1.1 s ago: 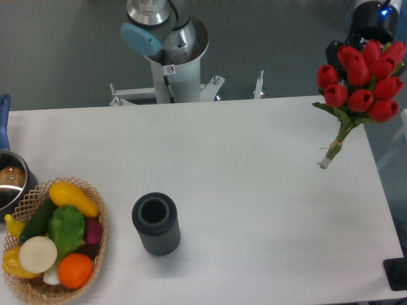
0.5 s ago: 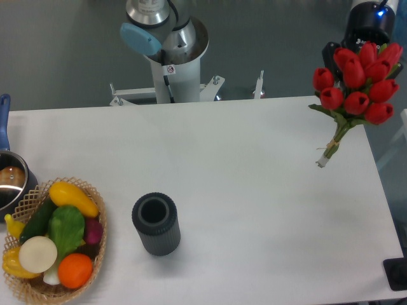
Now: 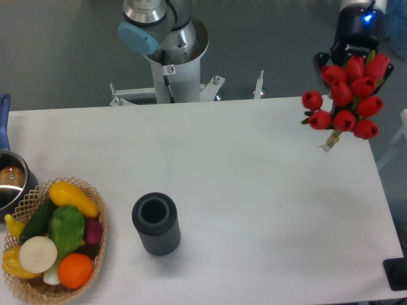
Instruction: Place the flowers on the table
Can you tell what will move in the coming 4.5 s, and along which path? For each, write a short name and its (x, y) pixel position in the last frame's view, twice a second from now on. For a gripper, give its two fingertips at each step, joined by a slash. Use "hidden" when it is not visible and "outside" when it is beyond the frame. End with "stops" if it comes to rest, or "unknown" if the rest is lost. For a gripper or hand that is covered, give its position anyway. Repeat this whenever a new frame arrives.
red tulip bouquet: (345, 102) (322, 130) (294, 161) (274, 181) (259, 197) (251, 207) (248, 211) stops
gripper: (355, 112)/(337, 110) (332, 132)/(316, 132) (307, 158)/(291, 157) (286, 175)/(272, 174) (271, 190)/(258, 189) (263, 200)/(250, 198) (260, 204)/(247, 202) (266, 207)/(242, 204) (295, 188)/(258, 186) (333, 133)/(293, 143)

